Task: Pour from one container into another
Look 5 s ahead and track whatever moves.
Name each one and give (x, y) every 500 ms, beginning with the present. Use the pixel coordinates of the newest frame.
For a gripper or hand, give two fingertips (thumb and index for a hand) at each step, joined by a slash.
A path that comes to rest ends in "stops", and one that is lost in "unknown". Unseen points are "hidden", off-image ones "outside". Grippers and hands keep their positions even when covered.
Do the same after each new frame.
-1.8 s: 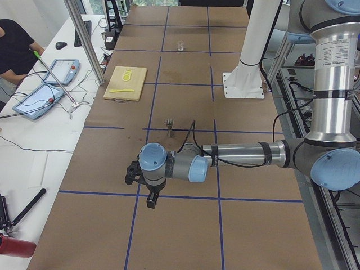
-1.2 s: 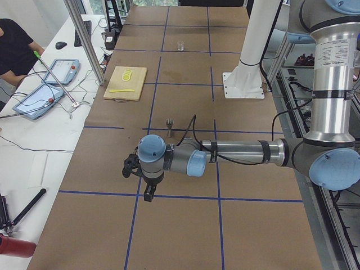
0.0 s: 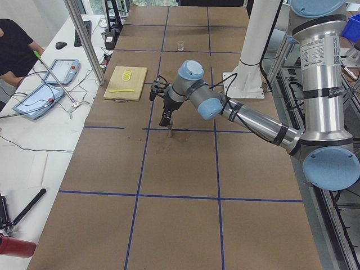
robot's left gripper: (161, 126)/(164, 110) (172, 121)/(174, 107) (177, 124)/(178, 110) (183, 128)/(182, 116) (179, 128)/(177, 117) (178, 132)/(175, 122) (174, 133)/(172, 122) (171, 132)/(171, 122) (170, 133)/(170, 123) stops
robot's right gripper: (177, 4)/(178, 1) (177, 5)/(177, 1) (176, 4)/(176, 0) (176, 5)/(178, 2) (178, 8)/(180, 5) (180, 13)/(182, 9) (180, 15)/(182, 11) (180, 15)/(182, 11) (181, 16)/(183, 12) (183, 17)/(184, 13) (185, 19)/(185, 14)

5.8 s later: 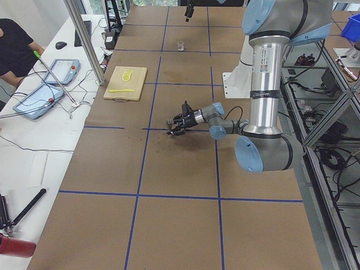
metal jigger: (169, 128) (167, 120) (164, 112) (163, 106) (163, 102) (163, 95) stops
human hand on the left: (25, 76)/(22, 83) (25, 76)/(22, 83) (25, 76)/(22, 83) (27, 73)/(25, 78) (30, 65)/(32, 68) (23, 48)/(27, 49) (20, 41)/(24, 40) (23, 47)/(28, 46) stops
human hand on the right: outside outside outside outside (23, 46)/(26, 49) (26, 37)/(27, 36) (21, 29)/(20, 26) (6, 24)/(4, 19) (2, 24)/(0, 19) stops
robot's left gripper: (167, 134)/(167, 127) (166, 128)/(166, 126) (161, 116)/(161, 114) (160, 112)/(161, 109) (161, 107)/(161, 104) (161, 97)/(162, 95) stops
robot's right gripper: (187, 23)/(186, 18) (187, 25)/(186, 19) (187, 27)/(186, 21) (188, 37)/(186, 31) (186, 38)/(185, 32) (185, 42)/(183, 36) (182, 48)/(181, 42) (181, 50)/(180, 43) stops

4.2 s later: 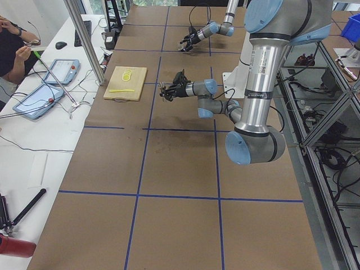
metal jigger: (163, 91) (163, 92) (163, 93) (163, 93) (163, 92) (163, 92) (166, 84) (170, 74) (173, 68) (176, 66) (179, 64)
small clear glass: (181, 46) (181, 46) (181, 46) (181, 46) (180, 46) (180, 45) (178, 43) (176, 40) stops
human hand on the left: (24, 48)/(29, 47) (24, 48)/(29, 47) (24, 48)/(29, 47) (24, 48)/(29, 47) (24, 48)/(28, 46) (24, 47)/(28, 46) (22, 46)/(27, 45) (21, 45)/(25, 44) (18, 44)/(23, 43) (15, 42)/(19, 40) (11, 40)/(15, 38)
human hand on the right: (2, 24)/(0, 20) (2, 25)/(0, 20) (2, 25)/(0, 21) (2, 26)/(0, 21) (8, 28)/(6, 24) (15, 30)/(14, 27) (13, 29)/(11, 26) (6, 27)/(4, 23) (6, 27)/(3, 23) (10, 28)/(8, 24) (15, 29)/(13, 26)
robot's left gripper: (160, 95)/(162, 93) (160, 97)/(162, 94) (160, 97)/(162, 95) (160, 97)/(162, 95) (160, 96)/(162, 94) (160, 96)/(162, 94) (161, 94)/(162, 92) (167, 78)/(168, 76) (173, 72)/(175, 70) (178, 68)/(180, 67) (179, 66)/(181, 65)
robot's right gripper: (181, 52)/(180, 45) (179, 51)/(179, 44) (179, 51)/(178, 44) (179, 51)/(178, 45) (178, 51)/(178, 45) (178, 50)/(177, 47) (176, 46)/(175, 43) (174, 45)/(173, 42) (174, 43)/(172, 40) stops

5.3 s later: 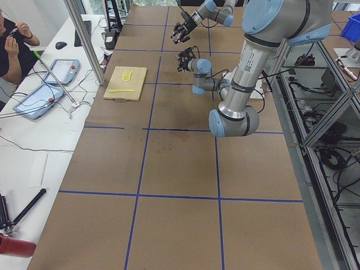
human hand on the left: (10, 39)/(13, 37) (13, 40)/(16, 38) (15, 41)/(18, 39) (15, 41)/(18, 39) (13, 40)/(16, 37) (7, 36)/(11, 33) (5, 37)/(9, 35) (18, 57)/(18, 59) (27, 73)/(25, 79) (26, 74)/(24, 80) (26, 75)/(23, 81)
human hand on the right: (17, 30)/(15, 26) (21, 31)/(19, 27) (23, 32)/(21, 28) (23, 32)/(21, 28) (21, 30)/(18, 26) (16, 27)/(13, 22) (12, 24)/(9, 19) outside outside outside outside

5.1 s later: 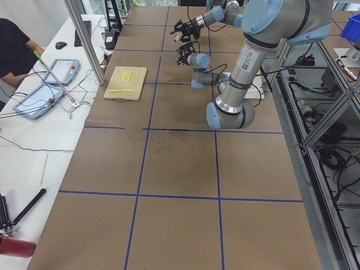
metal jigger: (181, 57) (181, 57) (181, 57) (178, 59) (172, 66) (164, 77) (156, 87) (154, 99) (152, 111) (157, 118) (166, 123)
small clear glass: (177, 37) (178, 33) (179, 30) (178, 27) (176, 26) (173, 25) (171, 25) (172, 25) stops
robot's left gripper: (179, 59)/(182, 58) (179, 59)/(182, 57) (179, 59)/(181, 57) (176, 62)/(178, 60) (167, 70)/(169, 69) (160, 78)/(162, 77) (154, 93)/(156, 91) (152, 112)/(154, 110) (149, 121)/(150, 118) (153, 128)/(153, 125) (164, 128)/(164, 126)
robot's right gripper: (173, 41)/(170, 35) (175, 43)/(171, 36) (175, 38)/(172, 31) (175, 31)/(173, 24) (174, 29)/(172, 24) (170, 30)/(168, 26) (169, 30)/(167, 26) (171, 31)/(171, 27) stops

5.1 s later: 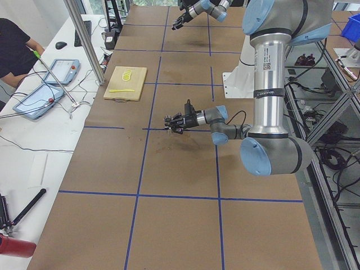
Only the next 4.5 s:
metal jigger: (168, 124) (176, 125) (178, 126) stops
small clear glass: (175, 26) (177, 29) (178, 30) (179, 31) (180, 32) (180, 33) (181, 34) (182, 36) (184, 39) (186, 43)
robot's left gripper: (166, 128)/(166, 126) (173, 129)/(174, 126) (175, 129)/(175, 126) (175, 130)/(175, 127) (175, 132)/(175, 125) (177, 133)/(178, 121) (182, 133)/(184, 121) (190, 132)/(193, 120) (197, 128)/(200, 116) (199, 126)/(202, 113)
robot's right gripper: (172, 31)/(173, 27) (174, 33)/(174, 30) (175, 35)/(175, 31) (176, 36)/(176, 33) (177, 37)/(177, 33) (177, 38)/(177, 34) (178, 38)/(178, 35) (179, 40)/(180, 37) (181, 43)/(181, 40) (184, 47)/(183, 44)

